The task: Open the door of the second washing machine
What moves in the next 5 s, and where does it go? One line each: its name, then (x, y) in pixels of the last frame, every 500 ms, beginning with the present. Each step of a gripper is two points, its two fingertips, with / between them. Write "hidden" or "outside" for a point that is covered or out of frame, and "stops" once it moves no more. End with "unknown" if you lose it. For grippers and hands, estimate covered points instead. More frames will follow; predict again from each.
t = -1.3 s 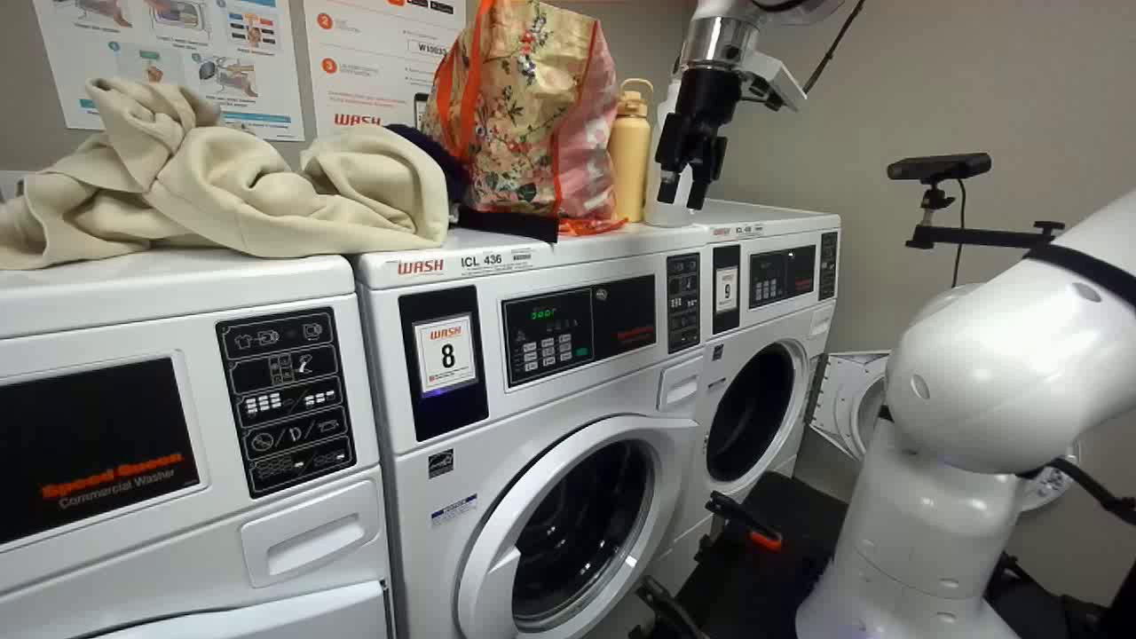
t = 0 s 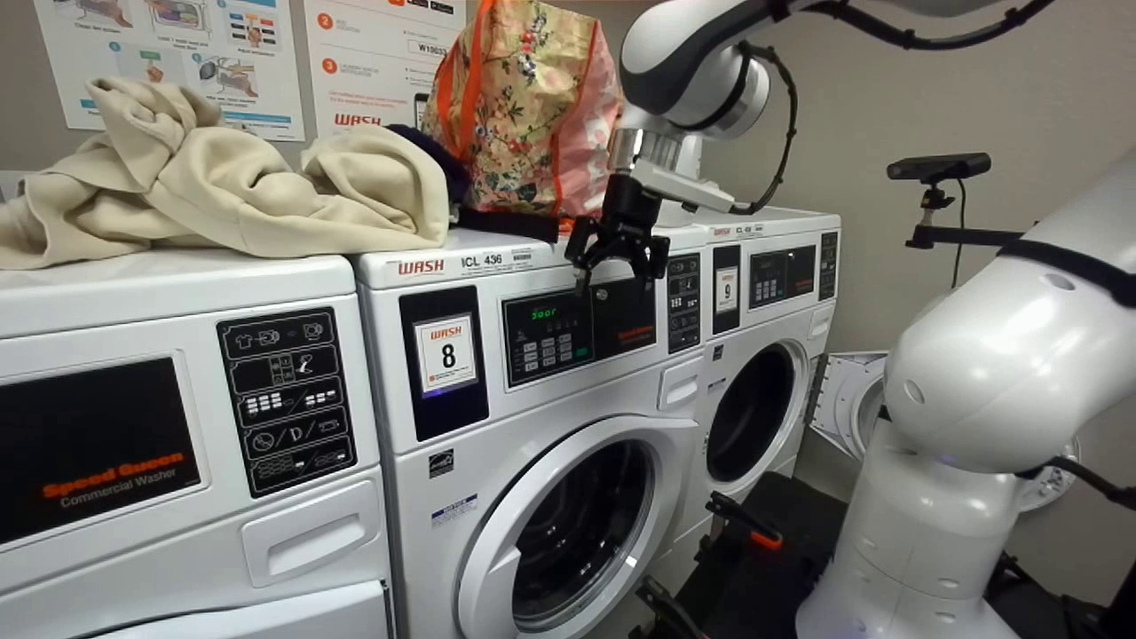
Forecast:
gripper: (631, 305)/(582, 297) (618, 374)/(560, 364) (597, 412)/(541, 397) (586, 440)/(531, 426) (580, 461)/(526, 444) (576, 472)/(523, 453) (575, 486)/(523, 466) (584, 495)/(533, 476) (584, 496)/(534, 478) (586, 499)/(535, 481) (603, 524)/(550, 508)

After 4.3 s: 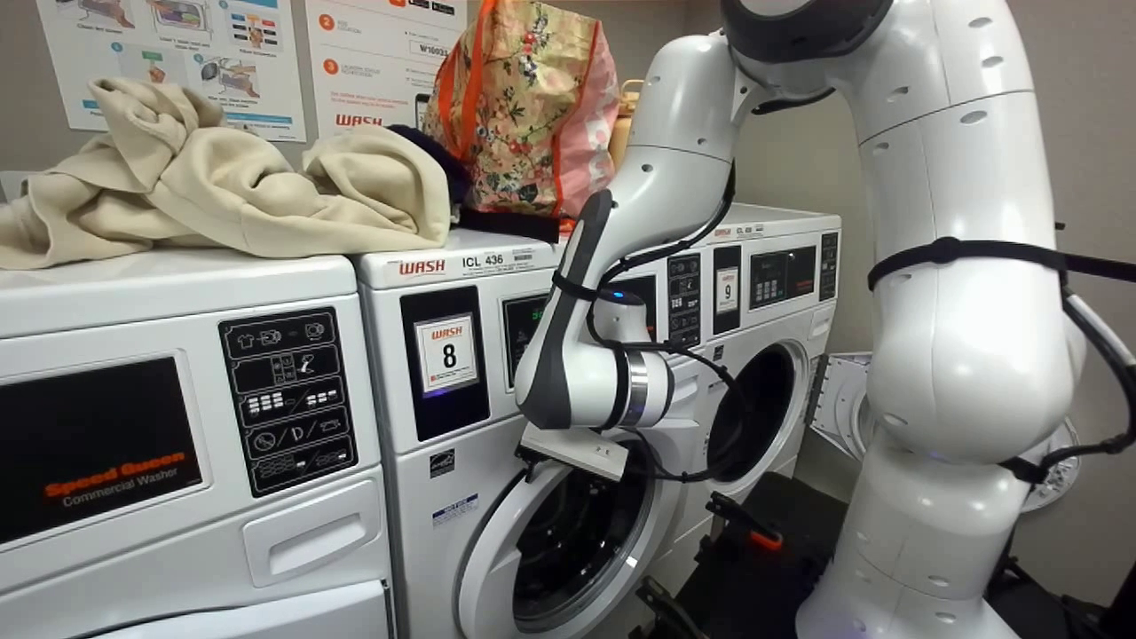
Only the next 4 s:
round white washer door with glass window: (575, 529) (586, 538) (597, 548) (609, 557) (628, 564) stops
gripper: (584, 496)/(534, 478) (592, 512)/(540, 495) (619, 532)/(563, 518) (635, 538)/(577, 529) (677, 539)/(616, 544) (702, 503)/(643, 515) (671, 442)/(609, 447) (669, 352)/(603, 353) (657, 261)/(589, 254)

